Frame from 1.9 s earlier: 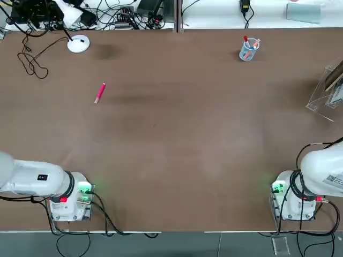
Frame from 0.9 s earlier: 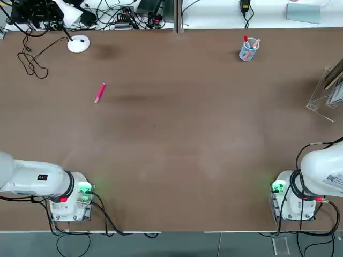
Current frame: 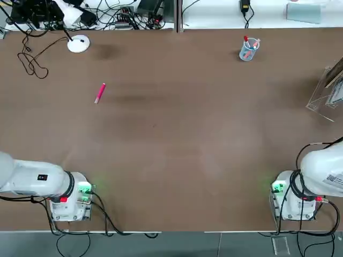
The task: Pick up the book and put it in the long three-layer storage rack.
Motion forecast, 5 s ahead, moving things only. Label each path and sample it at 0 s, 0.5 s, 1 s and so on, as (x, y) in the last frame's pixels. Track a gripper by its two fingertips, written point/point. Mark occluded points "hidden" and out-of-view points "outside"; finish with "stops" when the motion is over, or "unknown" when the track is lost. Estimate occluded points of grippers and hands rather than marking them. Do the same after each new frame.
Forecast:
dark-covered book: (337, 72) (335, 75) (334, 78) stops
right gripper: outside outside outside outside outside outside (337, 50)/(342, 52) (330, 49)/(342, 51) (322, 47)/(341, 50) (310, 46)/(329, 48) (298, 45)/(316, 47)

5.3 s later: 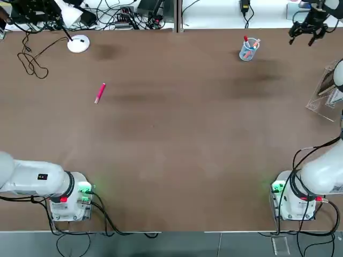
right gripper: (290, 44)/(309, 46) (283, 38)/(302, 38) (277, 31)/(297, 30) (275, 21)/(297, 20) (281, 18)/(304, 17) (286, 15)/(310, 15) (291, 13)/(316, 13) (291, 15)/(316, 14) (292, 16)/(316, 16) stops

